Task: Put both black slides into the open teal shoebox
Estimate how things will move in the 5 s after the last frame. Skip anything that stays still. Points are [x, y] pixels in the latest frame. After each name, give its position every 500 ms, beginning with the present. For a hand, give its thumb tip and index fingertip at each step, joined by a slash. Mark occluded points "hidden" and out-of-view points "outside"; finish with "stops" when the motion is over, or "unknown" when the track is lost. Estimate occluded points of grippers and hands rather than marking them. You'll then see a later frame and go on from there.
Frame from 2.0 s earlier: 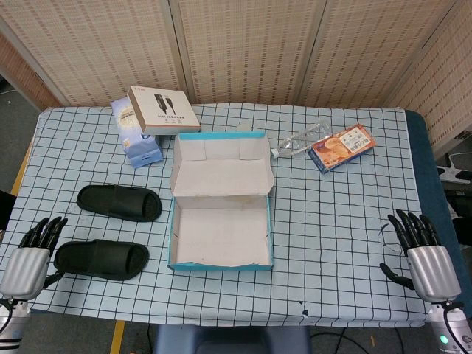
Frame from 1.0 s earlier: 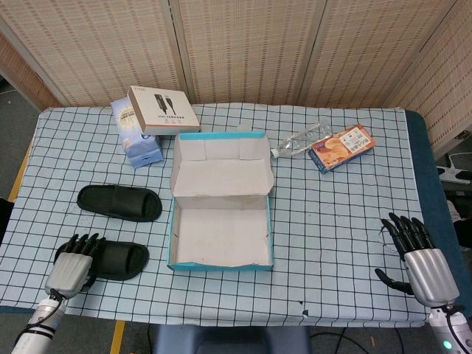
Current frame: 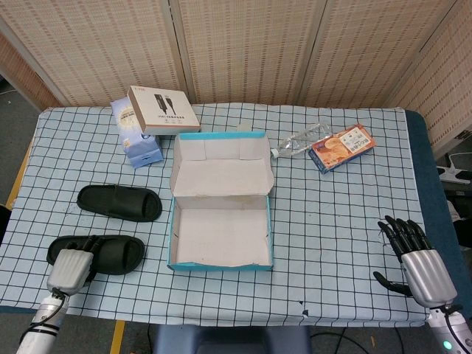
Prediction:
black slide sandal: [97, 254] [104, 231] [161, 222] [223, 223] [227, 215] [226, 218] [214, 216] [209, 218] [213, 221] stops
open teal shoebox: [221, 202] [221, 202] [221, 202] [221, 202] [221, 202] [221, 202] [213, 199] stops
left robot hand: [97, 271]/[103, 239] [103, 249]/[109, 216] [158, 238]/[168, 207] [220, 237]/[234, 209] [225, 232]/[237, 200] [224, 235]/[235, 201] [215, 233]/[224, 201] [211, 235]/[220, 203] [218, 239]/[224, 201] [223, 240]/[229, 201] [214, 235]/[225, 190]
right robot hand: [374, 273]/[378, 222] [371, 275]/[373, 224] [368, 277]/[369, 226] [367, 277]/[367, 226] [369, 278]/[369, 226] stops

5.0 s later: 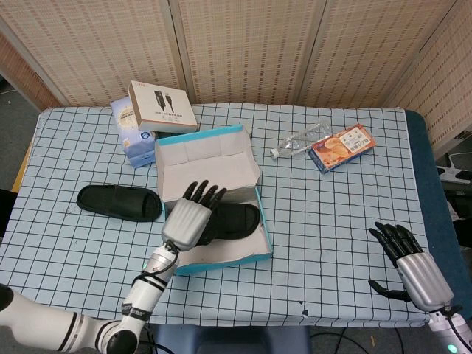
black slide sandal: [120, 203] [120, 203] [120, 203] [120, 203] [118, 204] [113, 204] [108, 196] [127, 197] [190, 230] [214, 233] [213, 232]
left robot hand: [214, 235]/[225, 190] [154, 220]/[156, 179] [138, 221]/[139, 181] [134, 220]/[136, 186] [130, 220]/[133, 188] [121, 218]/[125, 185] [112, 213]/[117, 176] [130, 218]/[137, 177] [193, 248]/[209, 207] [223, 252]/[240, 211] [233, 250]/[248, 212]
right robot hand: [369, 281]/[369, 229] [368, 284]/[368, 229] [364, 291]/[361, 235] [362, 291]/[360, 237] [360, 292]/[357, 238] [361, 293]/[357, 238] [356, 292]/[351, 239] [351, 293]/[344, 241] [354, 298]/[346, 245] [359, 297]/[352, 245] [360, 297]/[353, 244]

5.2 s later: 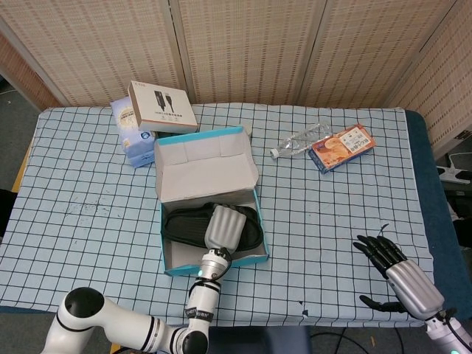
black slide sandal: [212, 222] [212, 223] [214, 224] [209, 224] [204, 223] [203, 218] [200, 210] [198, 216] [195, 227] [192, 235] [192, 235]
black slide sandal: [213, 231] [215, 235] [215, 239] [209, 244] [199, 244] [200, 235] [197, 226] [193, 233] [188, 246] [185, 253] [185, 252]
open teal shoebox: [209, 201] [209, 201] [212, 203] [209, 204] [204, 202] [203, 197] [201, 189] [200, 196] [198, 207] [196, 214] [196, 214]
left robot hand: [237, 249]/[251, 212] [237, 255]/[256, 212] [235, 258]/[257, 219] [219, 263]/[233, 224] [209, 263]/[223, 220] [209, 254]/[226, 211] [207, 247]/[223, 207] [204, 257]/[221, 222] [200, 269]/[218, 236] [196, 274]/[215, 239] [197, 272]/[217, 233]
right robot hand: [361, 297]/[353, 243] [361, 297]/[354, 244] [362, 299]/[355, 245] [360, 299]/[353, 246] [360, 299]/[353, 246] [358, 301]/[350, 247] [359, 301]/[351, 248] [360, 302]/[352, 248] [360, 302]/[352, 248] [358, 302]/[350, 249] [346, 302]/[334, 250]

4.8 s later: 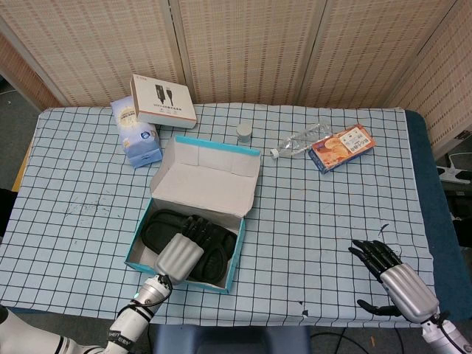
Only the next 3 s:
black slide sandal: [192, 235] [192, 235] [195, 228] [195, 226] stops
black slide sandal: [185, 252] [185, 252] [188, 246] [188, 245] [189, 246] [186, 245] [190, 244]
open teal shoebox: [196, 214] [196, 215] [198, 207] [198, 206] [198, 206] [192, 204] [191, 203]
right robot hand: [358, 302]/[349, 249] [329, 303]/[310, 253] [277, 314]/[237, 278] [270, 305]/[232, 274] [261, 299]/[227, 271] [257, 290]/[226, 263] [256, 281]/[228, 255]

